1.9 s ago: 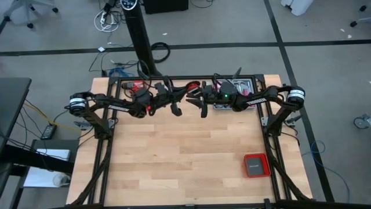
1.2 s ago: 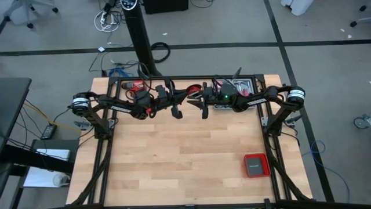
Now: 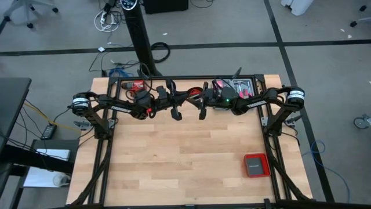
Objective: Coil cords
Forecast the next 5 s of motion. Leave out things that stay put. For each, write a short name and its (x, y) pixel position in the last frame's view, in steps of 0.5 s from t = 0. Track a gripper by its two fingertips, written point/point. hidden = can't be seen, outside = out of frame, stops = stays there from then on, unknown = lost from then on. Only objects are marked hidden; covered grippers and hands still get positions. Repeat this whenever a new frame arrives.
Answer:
red wire spool: (195, 93) (195, 93) (195, 92) (194, 86) (193, 85) stops
robot's left gripper: (191, 93)/(191, 93) (192, 93)/(192, 93) (191, 93)/(191, 93) (191, 86)/(191, 86) stops
robot's right gripper: (186, 100)/(187, 96) (186, 99)/(187, 97) (187, 98)/(187, 98) (198, 91)/(198, 91) (207, 81)/(207, 81) (198, 83)/(198, 83) (189, 86)/(189, 86) stops

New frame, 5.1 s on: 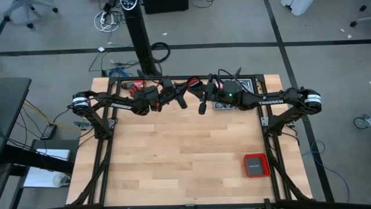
red wire spool: (194, 82) (196, 80) (195, 81) (195, 82) (200, 100) (197, 118) (195, 129) (197, 137) (197, 138) stops
robot's left gripper: (192, 85)/(192, 85) (191, 82)/(191, 82) (191, 83)/(191, 83) (191, 83)/(191, 83) (196, 97)/(196, 97) (194, 118)/(194, 118) (192, 129)/(192, 129) (193, 135)/(193, 135) (194, 136)/(194, 136) (192, 135)/(192, 137) (192, 136)/(192, 139)
robot's right gripper: (189, 88)/(189, 88) (190, 87)/(190, 87) (192, 87)/(193, 86) (194, 92)/(196, 89) (204, 107)/(205, 104) (210, 123)/(210, 120) (209, 127)/(209, 125) stops

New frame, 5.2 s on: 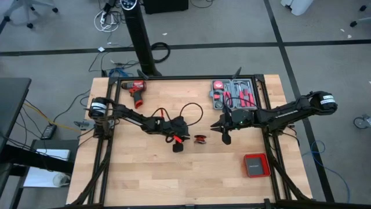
robot's left gripper: (190, 136)/(190, 139) (185, 130)/(185, 133) (169, 128)/(169, 131) (158, 132)/(158, 135) (159, 128)/(159, 131) (158, 128)/(158, 131) (156, 127)/(156, 130) (151, 122)/(151, 125) (146, 119)/(146, 122) stops
robot's right gripper: (211, 129)/(211, 127) (219, 126)/(219, 124) (221, 128)/(221, 126) (221, 127)/(221, 126) (222, 127)/(221, 126) (228, 122)/(228, 120) (236, 119)/(235, 118) (233, 122)/(233, 121) stops

